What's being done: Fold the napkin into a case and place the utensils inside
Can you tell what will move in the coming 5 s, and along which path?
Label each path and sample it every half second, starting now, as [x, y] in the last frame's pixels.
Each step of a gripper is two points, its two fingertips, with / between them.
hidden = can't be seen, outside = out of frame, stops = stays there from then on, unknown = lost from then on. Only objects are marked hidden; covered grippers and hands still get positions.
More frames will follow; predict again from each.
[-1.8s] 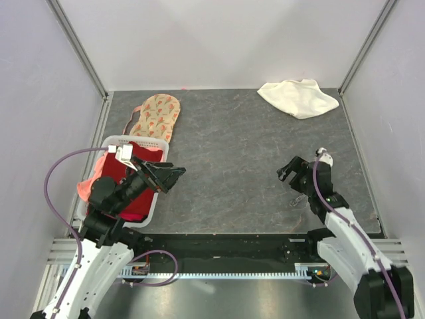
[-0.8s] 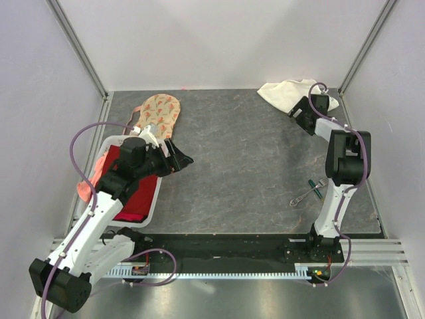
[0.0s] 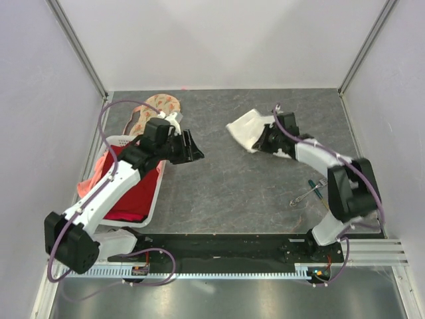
white cloth napkin: [258, 134] [243, 157] [237, 166] stops
robot's left gripper: [193, 157]/[203, 155] [197, 161]/[211, 160] [192, 160]/[201, 158] [191, 167]/[198, 165] [191, 167]/[199, 166] [192, 160]/[206, 158] [192, 157]/[204, 154] [189, 161]/[202, 158] stops
robot's right gripper: [255, 148]/[255, 148] [246, 155]/[263, 158] [228, 130]/[239, 131] [225, 132]/[233, 131] [224, 136]/[232, 135] [227, 135]/[227, 135] [223, 128]/[232, 126] [223, 133]/[233, 130] [225, 135]/[230, 133] [229, 136]/[229, 136] [233, 131]/[233, 131]

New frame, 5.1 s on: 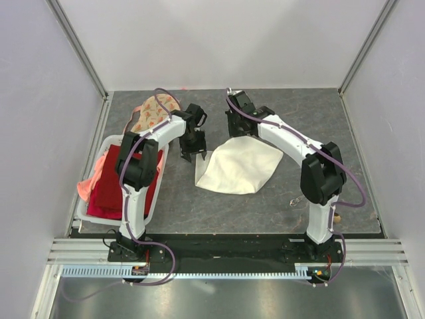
white cloth napkin: [238, 166] [238, 170] [239, 168] [238, 173] [240, 172] [237, 173] [232, 161] [231, 152] stops
robot's left gripper: [192, 161]/[204, 159] [197, 159]/[199, 159] [193, 152]/[193, 152] [171, 144]/[171, 144] [165, 128]/[165, 128] [191, 116]/[191, 116] [198, 103]/[198, 103] [195, 94]/[209, 88] [199, 113]/[208, 111] [209, 165]/[217, 165] [212, 171]/[217, 170]
robot's right gripper: [234, 134]/[234, 134] [245, 139]/[245, 139] [286, 151]/[286, 151] [328, 168]/[328, 168] [343, 152]/[343, 152] [315, 124]/[315, 124] [291, 112]/[291, 112] [283, 97]/[294, 100] [283, 135]/[299, 139] [280, 204]/[280, 204] [269, 201]/[269, 201]

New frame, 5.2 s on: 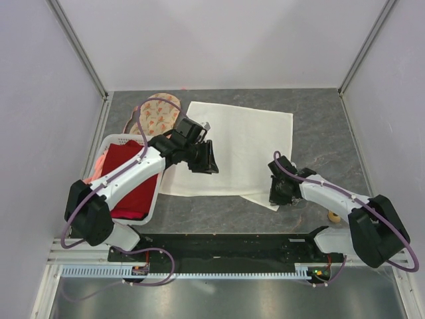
white cloth napkin: [231, 152] [231, 155] [232, 158] [233, 156] [238, 146] stops
robot's left gripper: [212, 172]/[218, 171] [212, 163]/[218, 162] [217, 152]/[223, 150] [220, 158]/[224, 157] [224, 146]/[229, 143] [215, 164]/[224, 160] [202, 189]/[211, 186] [196, 192]/[205, 188] [186, 196]/[200, 190] [183, 197]/[195, 193] [182, 193]/[189, 190]
robot's right gripper: [272, 204]/[272, 204] [283, 191]/[283, 191] [274, 146]/[287, 149] [272, 132]/[287, 133] [268, 117]/[285, 119] [297, 157]/[311, 163] [303, 183]/[310, 187] [300, 182]/[306, 185] [300, 184]/[303, 186] [300, 184]/[300, 184] [300, 184]/[300, 184]

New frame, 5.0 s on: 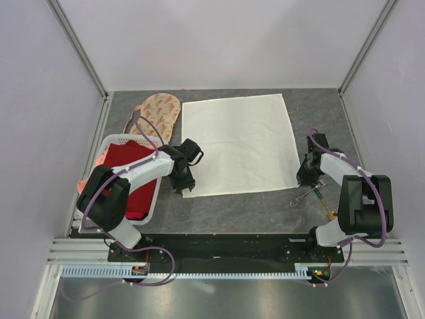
white cloth napkin: [238, 146] [238, 146] [238, 146] [252, 135] [260, 147] [252, 156] [241, 154] [239, 150] [237, 146] [238, 155] [239, 161]
robot's left gripper: [182, 193]/[189, 190] [181, 196]/[187, 193] [185, 194]/[185, 194] [194, 146]/[194, 146] [154, 117]/[154, 117] [182, 88]/[182, 88] [186, 101]/[186, 101] [188, 101]/[188, 101] [181, 92]/[181, 92] [181, 113]/[181, 113] [187, 149]/[187, 149]
robot's right gripper: [300, 184]/[300, 184] [300, 184]/[300, 184] [299, 184]/[299, 184] [310, 149]/[310, 149] [374, 125]/[374, 125] [336, 96]/[336, 96] [298, 107]/[298, 107] [290, 103]/[290, 103] [288, 91]/[288, 91] [292, 115]/[292, 115] [299, 148]/[299, 148]

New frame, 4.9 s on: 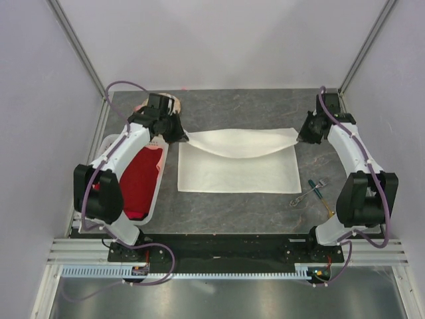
white cloth napkin: [238, 161] [239, 163] [239, 167] [239, 168] [239, 169] [239, 170] [239, 170] [239, 170] [237, 167] [235, 163] [235, 163]
robot's left gripper: [187, 139]/[187, 139] [182, 162]/[182, 162] [181, 173]/[181, 173] [179, 175]/[179, 175] [178, 181]/[178, 181] [180, 189]/[180, 189] [177, 189]/[181, 189] [194, 164]/[195, 164] [200, 162]/[200, 162] [199, 155]/[199, 155] [203, 157]/[203, 157]
robot's right gripper: [299, 139]/[299, 139] [298, 160]/[298, 160] [297, 177]/[297, 177] [299, 171]/[299, 171] [298, 189]/[298, 189] [297, 191]/[297, 191] [295, 192]/[300, 195] [293, 174]/[301, 178] [289, 163]/[292, 164] [292, 157]/[300, 160] [290, 163]/[297, 164]

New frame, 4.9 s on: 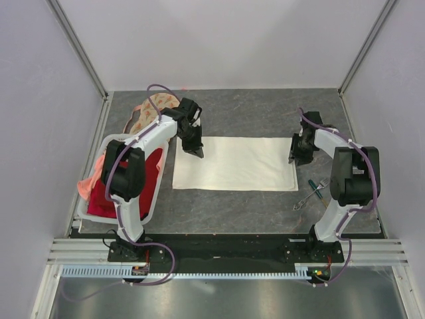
white cloth napkin: [235, 163] [236, 163] [241, 166] [243, 169] [235, 170] [230, 171] [229, 171] [228, 172] [224, 172] stops
robot's left gripper: [203, 156]/[203, 156] [205, 158]/[205, 158] [218, 161]/[218, 161] [234, 172]/[234, 172] [219, 171]/[219, 171] [203, 180]/[203, 180] [204, 180]/[204, 180] [197, 176]/[197, 176] stops
robot's right gripper: [290, 162]/[298, 164] [293, 163]/[293, 163] [301, 161]/[301, 161] [281, 152]/[281, 152] [253, 153]/[253, 153] [226, 155]/[226, 155] [214, 162]/[214, 162] [212, 164]/[212, 164] [204, 162]/[204, 162] [202, 168]/[202, 168] [199, 170]/[199, 170]

